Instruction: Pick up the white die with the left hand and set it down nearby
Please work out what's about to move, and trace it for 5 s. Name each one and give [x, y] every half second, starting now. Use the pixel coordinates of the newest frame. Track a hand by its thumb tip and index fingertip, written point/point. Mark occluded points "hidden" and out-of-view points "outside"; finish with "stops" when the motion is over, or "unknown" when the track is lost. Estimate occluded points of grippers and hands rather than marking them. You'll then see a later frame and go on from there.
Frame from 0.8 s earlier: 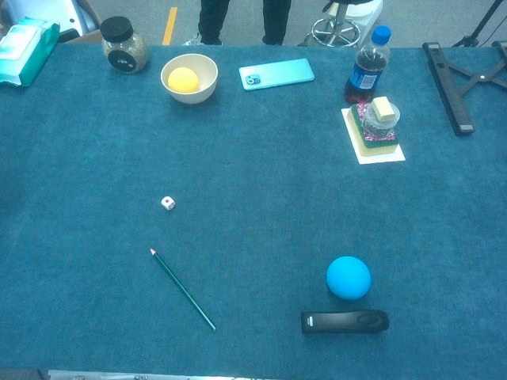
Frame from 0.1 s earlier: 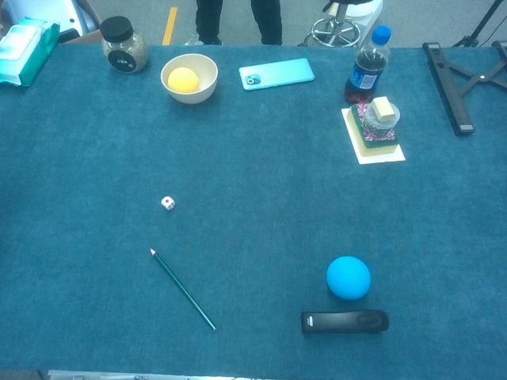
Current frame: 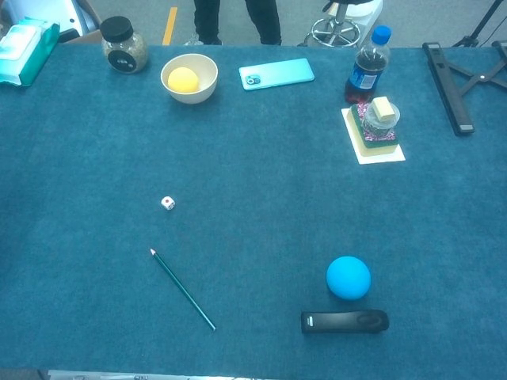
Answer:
five-fingered robot hand: outside [31, 192]/[36, 179] [99, 200]/[113, 182] [134, 196]/[149, 180] [140, 199]/[154, 185] [147, 204]/[161, 190] [154, 207]/[170, 191] [162, 207]/[178, 191] [164, 206]/[176, 194] [165, 207]/[173, 197] [163, 199]/[169, 189]

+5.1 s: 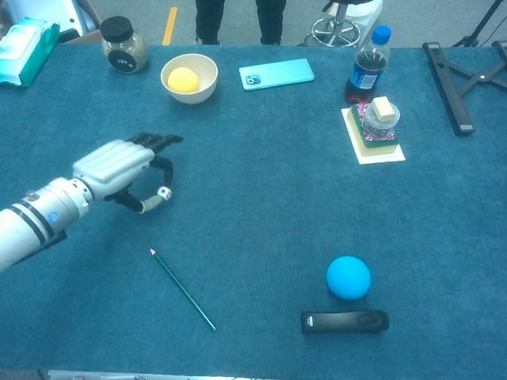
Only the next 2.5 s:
white die: [165, 192] [113, 171] [118, 142] [130, 203] [134, 256] [135, 262]
five-fingered robot hand: [162, 196]/[168, 186] [109, 176]/[114, 164] [112, 145]/[122, 125] [99, 160]/[113, 109] [75, 171]/[90, 109] outside

